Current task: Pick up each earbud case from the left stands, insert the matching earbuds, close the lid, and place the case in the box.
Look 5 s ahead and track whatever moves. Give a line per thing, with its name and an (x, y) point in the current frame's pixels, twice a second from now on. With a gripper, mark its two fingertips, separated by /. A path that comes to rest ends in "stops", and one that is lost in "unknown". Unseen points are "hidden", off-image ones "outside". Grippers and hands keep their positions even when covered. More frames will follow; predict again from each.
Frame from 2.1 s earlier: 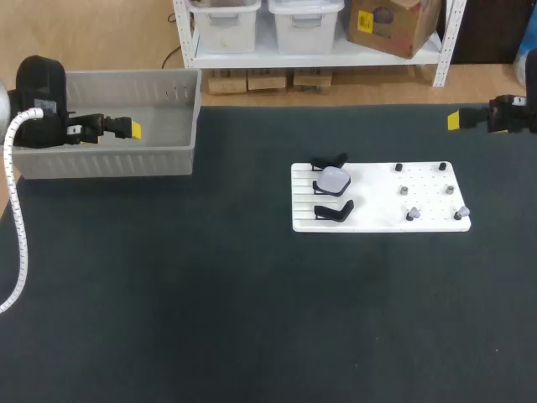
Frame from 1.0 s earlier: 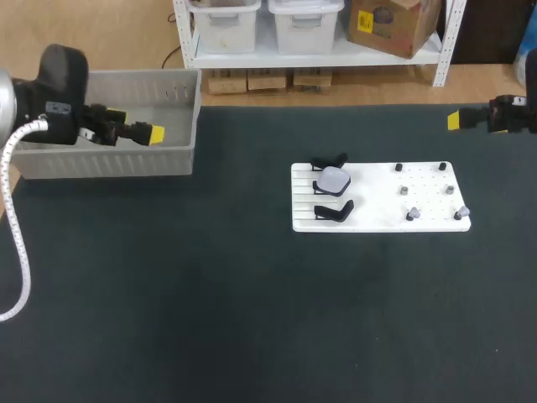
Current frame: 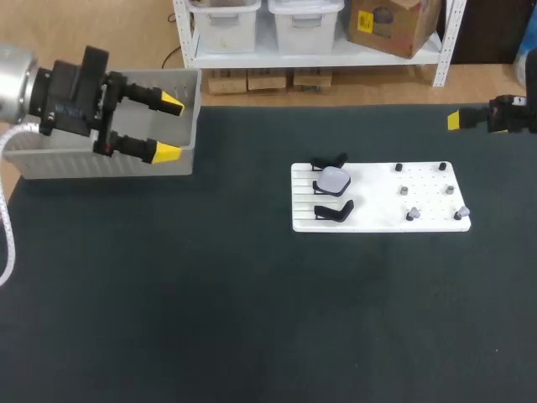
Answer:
robot's left gripper: (181, 111)/(178, 152) (184, 112)/(176, 149) (218, 132)/(213, 169) (256, 134)/(249, 168) (284, 155)/(280, 181) (294, 164)/(291, 196) (301, 167)/(299, 196) (309, 168)/(307, 193) (316, 171)/(314, 191) (321, 175)/(320, 191) (326, 177)/(324, 190)

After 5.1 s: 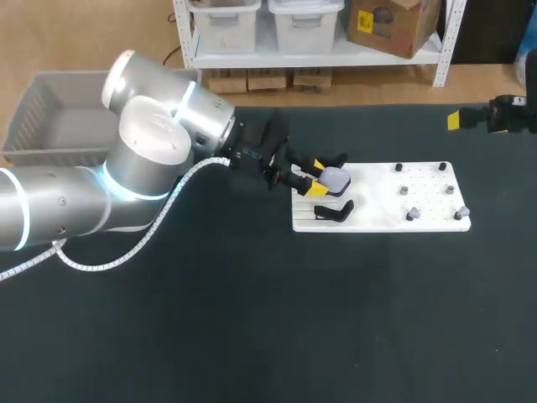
lavender earbud case: (333, 180) (333, 180) (333, 180) (334, 179) (334, 171) (330, 164) (324, 162) (323, 166) stops
robot's left gripper: (327, 178)/(325, 191) (328, 179)/(327, 192) (330, 178)/(329, 191) (332, 181)/(332, 190) (334, 176)/(333, 185) (331, 164)/(330, 173) (326, 163)/(324, 173) (325, 167)/(324, 178) stops
robot's right gripper: (451, 125)/(488, 128) (451, 125)/(488, 128) (451, 125)/(488, 128) (451, 125)/(488, 128) (451, 125)/(488, 128) (451, 125)/(488, 128) (451, 125)/(488, 128) (451, 125)/(488, 128) (451, 124)/(488, 127) (412, 152)/(446, 145) (354, 179)/(390, 168)

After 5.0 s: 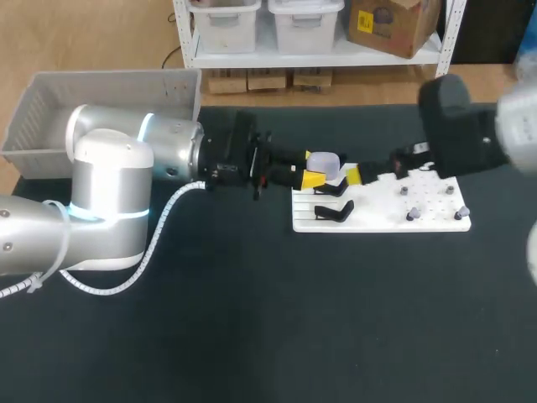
robot's right gripper: (354, 179)/(390, 168) (324, 184)/(362, 176) (325, 181)/(363, 177) (325, 179)/(362, 176) (327, 172)/(364, 171) (339, 152)/(377, 145) (391, 175)/(434, 167) (437, 201)/(484, 189) (449, 211)/(497, 193) (447, 212)/(495, 194) (450, 219)/(498, 200)

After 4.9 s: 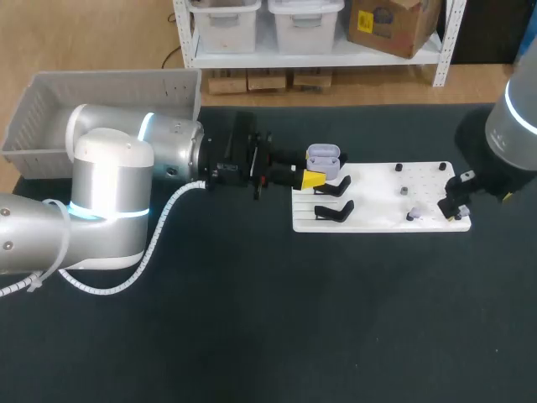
lavender earbud case: (323, 162) (323, 162) (323, 162) (323, 162) (323, 162) (323, 162) (323, 162) (323, 162) (323, 163) (327, 167) (339, 171)
lavender earbud: (463, 212) (463, 212) (463, 212) (463, 212) (463, 212) (466, 209) (469, 204) (473, 200) (474, 197) (467, 193) (449, 180)
robot's left gripper: (326, 167)/(325, 177) (326, 167)/(325, 177) (326, 167)/(325, 177) (326, 167)/(325, 177) (326, 167)/(325, 177) (326, 167)/(325, 177) (326, 167)/(325, 177) (326, 167)/(325, 177) (326, 167)/(325, 177) (330, 174)/(329, 185) (342, 175)/(341, 187)
robot's right gripper: (450, 215)/(498, 196) (452, 221)/(484, 206) (457, 221)/(476, 212) (455, 220)/(475, 211) (457, 219)/(472, 213) (459, 218)/(471, 212) (461, 215)/(470, 211) (471, 207)/(481, 205) (469, 202)/(480, 199) (464, 199)/(475, 197) (444, 185)/(456, 184)

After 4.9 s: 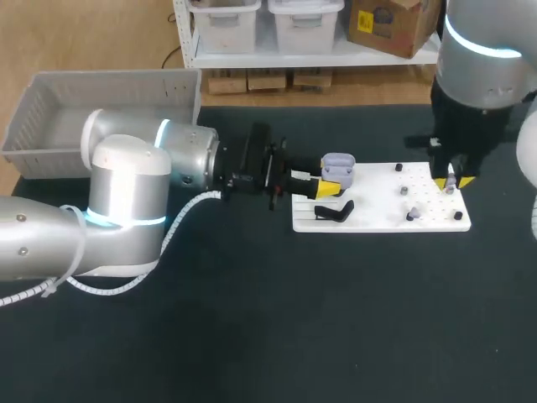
lavender earbud: (451, 181) (441, 176) (438, 175) (400, 171) (379, 165) (366, 158) (361, 160) (353, 162) stops
robot's right gripper: (445, 185)/(457, 185) (435, 179)/(447, 179) (435, 179)/(447, 179) (398, 174)/(409, 178) (379, 170)/(389, 173) (365, 162)/(375, 166) (364, 163)/(374, 166) (350, 167)/(360, 170) stops

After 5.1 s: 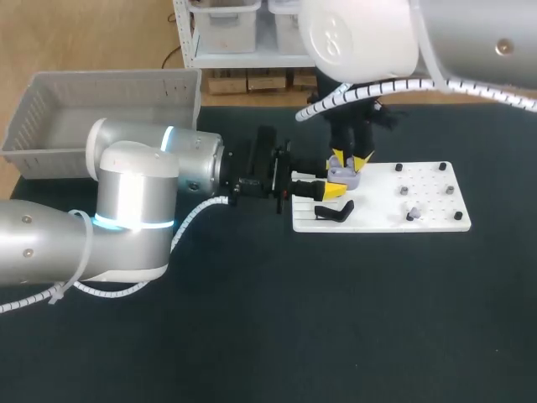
robot's right gripper: (350, 167)/(359, 170) (348, 172)/(357, 175) (346, 155)/(389, 170) (382, 170)/(438, 192) (387, 182)/(443, 200) (388, 182)/(444, 200) (393, 197)/(449, 207) (399, 210)/(437, 217) (405, 213)/(427, 217) stops

